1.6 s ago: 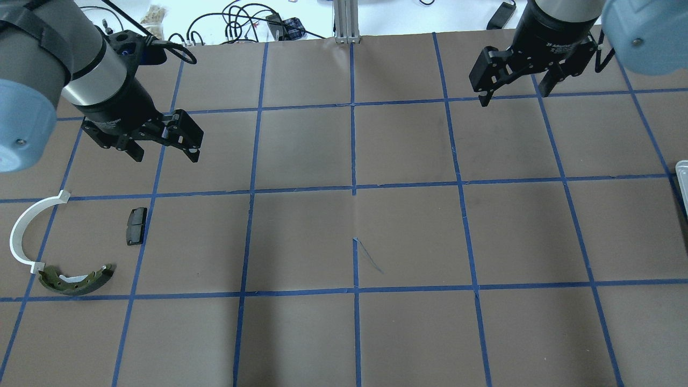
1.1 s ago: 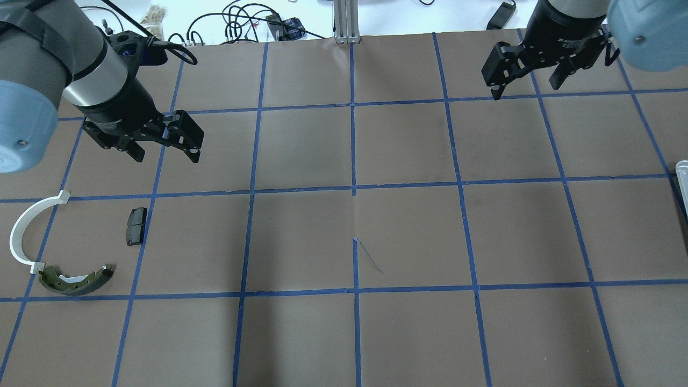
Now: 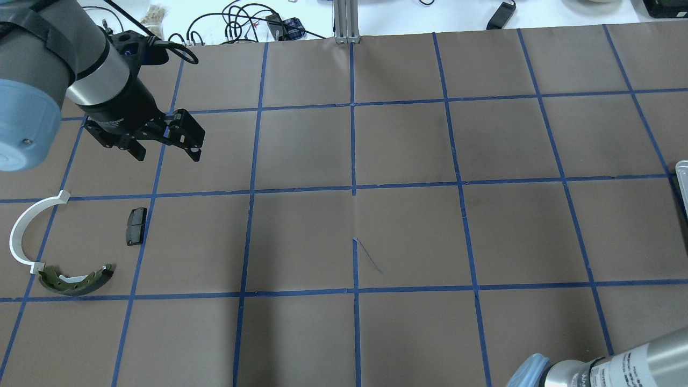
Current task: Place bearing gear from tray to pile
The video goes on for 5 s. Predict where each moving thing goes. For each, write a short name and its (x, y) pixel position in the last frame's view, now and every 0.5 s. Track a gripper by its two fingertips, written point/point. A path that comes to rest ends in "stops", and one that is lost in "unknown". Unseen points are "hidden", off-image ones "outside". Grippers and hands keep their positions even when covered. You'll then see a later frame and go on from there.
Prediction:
small black bearing gear: hidden hidden hidden hidden hidden hidden hidden (598, 160) (485, 176) (373, 203) (326, 227)
robot's right gripper: outside outside outside outside outside outside outside (647, 170)/(658, 168) (478, 167)/(490, 167) (345, 213)/(356, 216) (329, 214)/(353, 221)

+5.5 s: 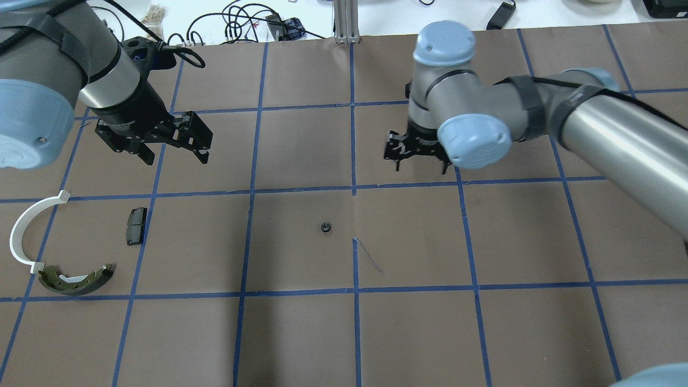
small black bearing gear: (326, 227) (326, 227) (326, 227) (326, 227) (326, 227) (326, 227) (324, 225) (297, 206) (223, 178) (160, 181) (115, 195)
robot's left gripper: (157, 162)/(206, 160) (215, 182)/(262, 177) (267, 207)/(309, 205) (292, 220)/(332, 218) (302, 223)/(339, 222) (309, 229)/(337, 229) (317, 226)/(329, 226) (295, 208)/(307, 208) (218, 179)/(230, 180) (154, 180)/(166, 182) (105, 198)/(116, 199)
robot's right gripper: (399, 169)/(441, 172) (544, 143)/(585, 130) (675, 177)/outside outside outside outside outside outside outside outside (628, 184)/(634, 177)

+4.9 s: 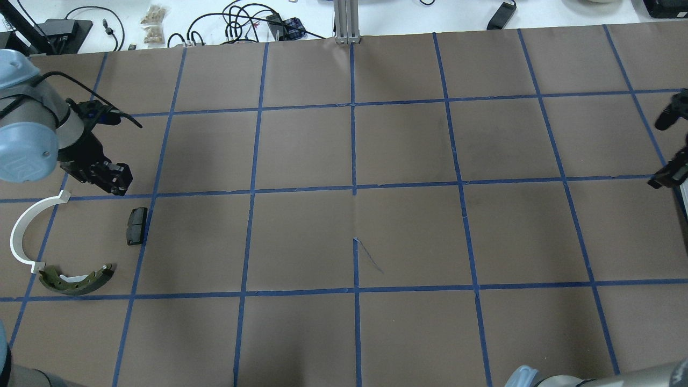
small black bearing gear: (117, 191) (107, 214) (107, 227) (110, 228) (104, 231) (103, 234) (103, 234) (103, 234) (103, 234) hidden hidden
small black bearing gear: hidden (451, 210) (394, 219) (326, 230) stops
robot's left gripper: (114, 193)/(126, 194) (96, 218)/(107, 219) (104, 228)/(115, 228) (106, 228)/(117, 229) (101, 231)/(112, 231) (93, 233)/(109, 234) (93, 200)/(129, 201) (162, 160)/(203, 160) (243, 180)/(285, 180) (288, 214)/(328, 213) (300, 227)/(339, 228)
robot's right gripper: (654, 185)/(660, 178) (499, 203)/(509, 198) (389, 219)/(400, 218) (325, 227)/(335, 228) (323, 214)/(348, 219) (386, 153)/(430, 157) (428, 137)/(482, 138) (441, 128)/(496, 126) (467, 115)/(524, 112) (480, 112)/(539, 108) (474, 88)/(531, 86)

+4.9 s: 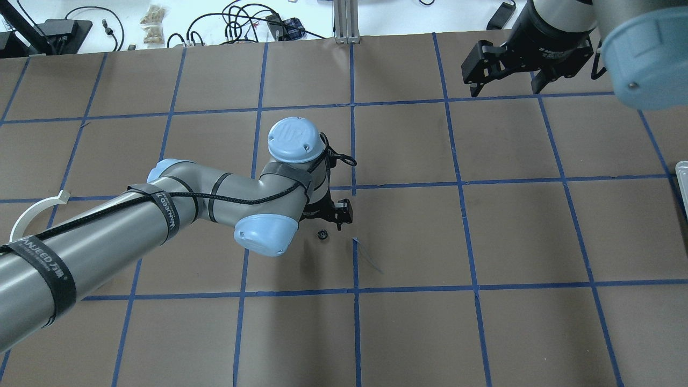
small black bearing gear: (323, 234) (323, 234) (316, 229) (297, 214) (247, 188) (155, 182) (104, 200) (87, 223) (82, 233) (85, 235) (89, 238)
robot's left gripper: (299, 226)/(338, 227) (305, 231)/(336, 231) (311, 233)/(332, 233) (309, 222)/(319, 222) (250, 187)/(260, 187) (147, 175)/(157, 175) (89, 205)/(99, 204) (81, 226)/(89, 226) (81, 233)/(89, 232) stops

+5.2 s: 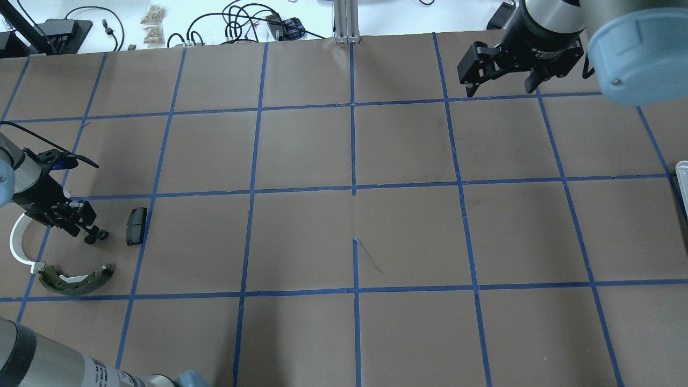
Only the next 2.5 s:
robot's left gripper: (81, 234)/(94, 234) (61, 208)/(94, 207) (79, 157)/(119, 161) (135, 138)/(179, 148) (174, 155)/(220, 163) (179, 167)/(227, 176)

